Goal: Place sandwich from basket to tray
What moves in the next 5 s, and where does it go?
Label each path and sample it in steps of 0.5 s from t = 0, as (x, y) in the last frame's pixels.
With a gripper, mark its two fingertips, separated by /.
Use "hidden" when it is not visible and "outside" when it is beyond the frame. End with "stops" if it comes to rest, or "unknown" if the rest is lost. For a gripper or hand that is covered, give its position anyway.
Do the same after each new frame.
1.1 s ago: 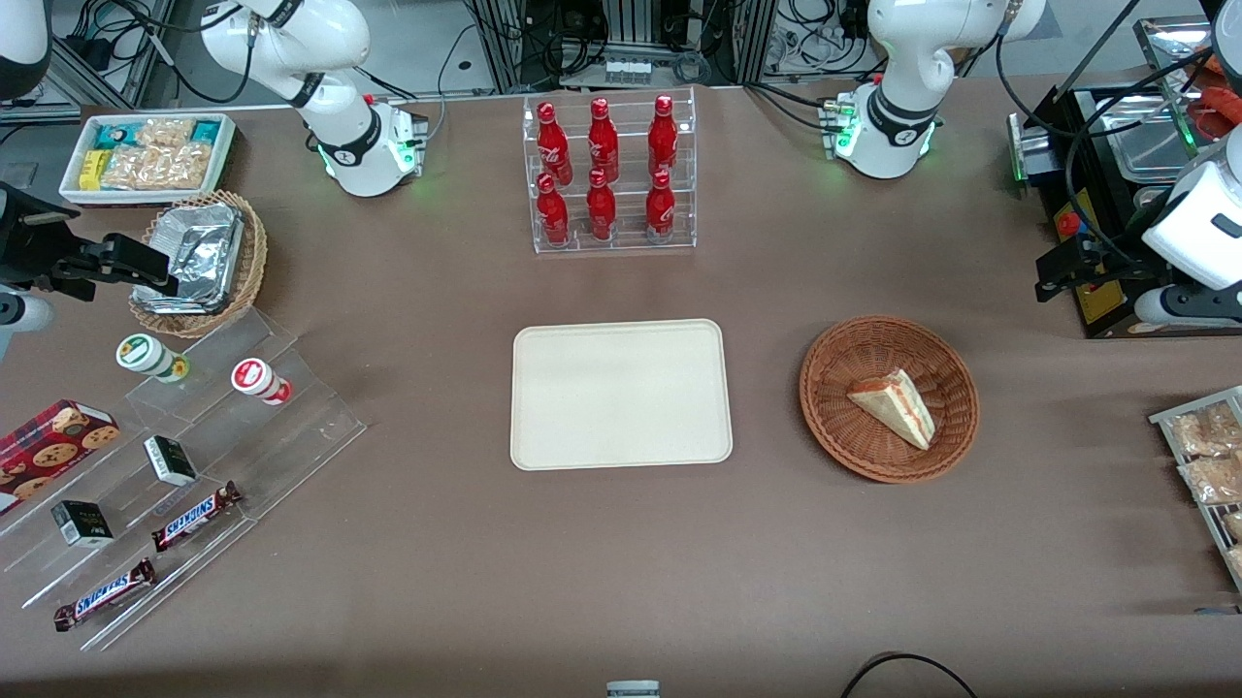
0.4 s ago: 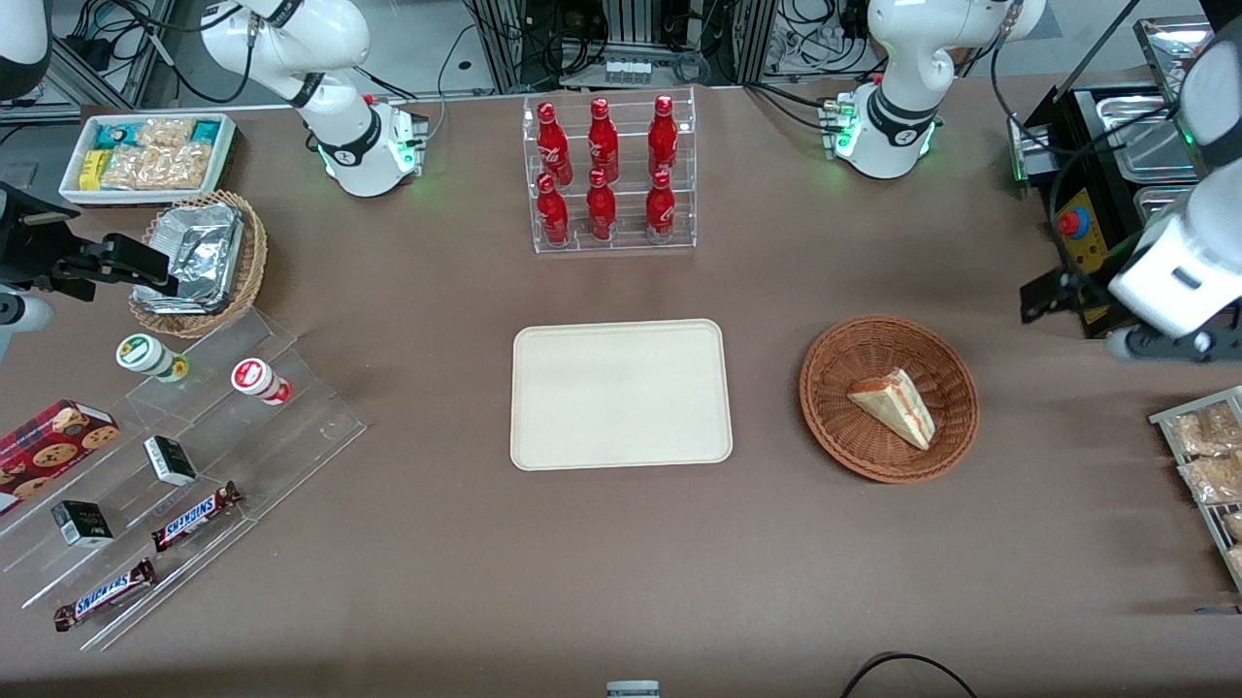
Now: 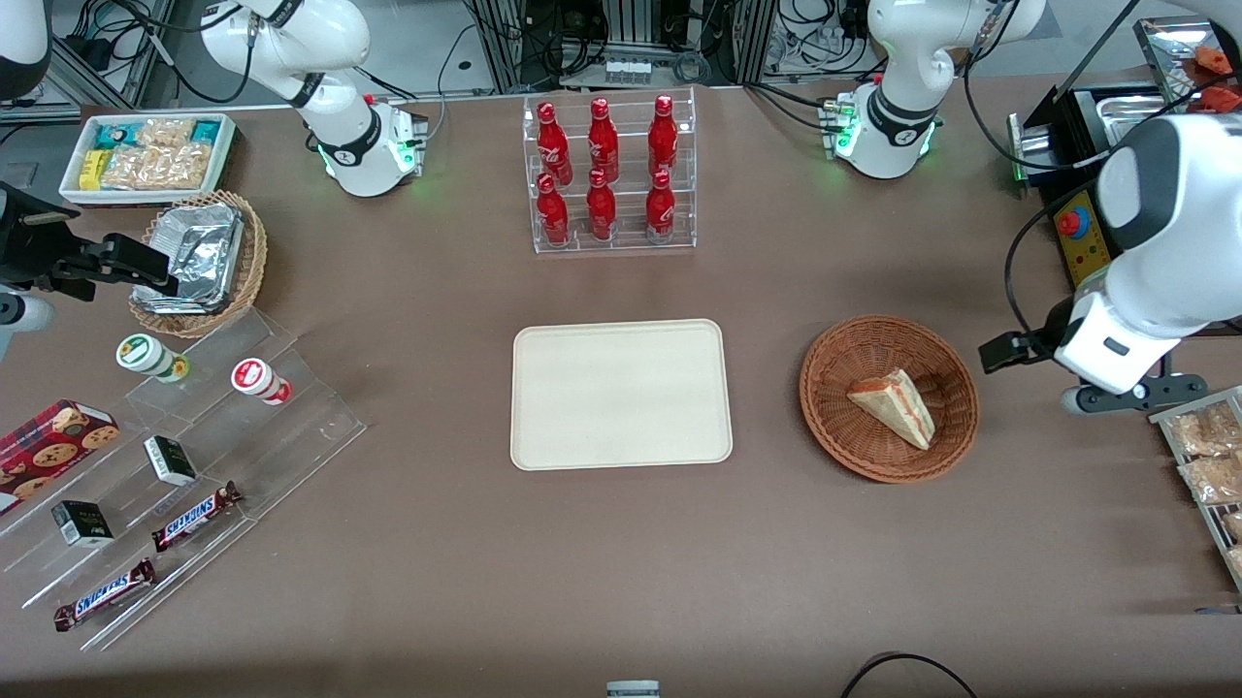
triangular sandwich: (895, 405) (895, 405) (895, 405) (895, 405) (895, 406) (895, 406) (868, 402) (751, 403) (663, 396) (637, 391) (628, 389)
gripper: (988, 366)/(1056, 357) (934, 396)/(984, 369) (903, 404)/(941, 370) (890, 410)/(925, 375) (878, 414)/(912, 381) (884, 405)/(899, 390) (871, 388)/(880, 381) (740, 378)/(750, 375) (644, 366)/(654, 366) (615, 368)/(625, 368) (616, 371)/(627, 372)

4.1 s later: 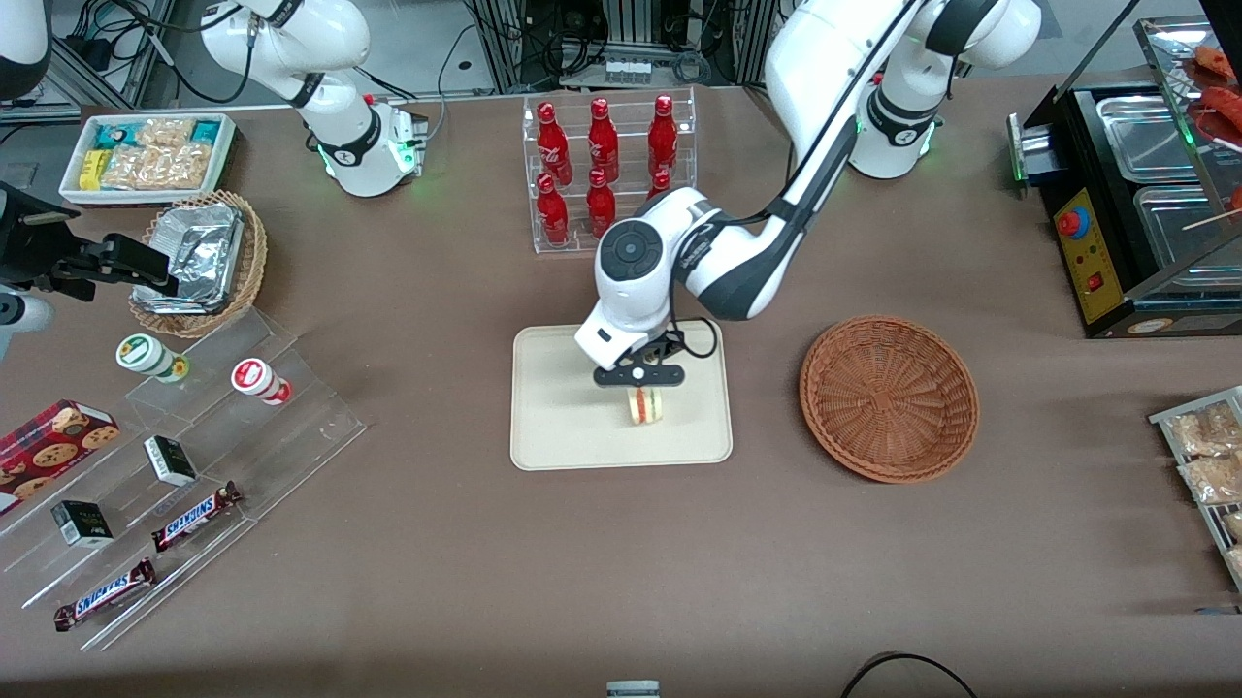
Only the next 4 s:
gripper: (635, 362)/(645, 362) (616, 368)/(626, 368) (609, 372)/(631, 373) (587, 360)/(641, 358) (620, 354)/(677, 333) (723, 350)/(785, 323) (886, 324)/(961, 304) (988, 281)/(1068, 274) (1035, 268)/(1116, 266)

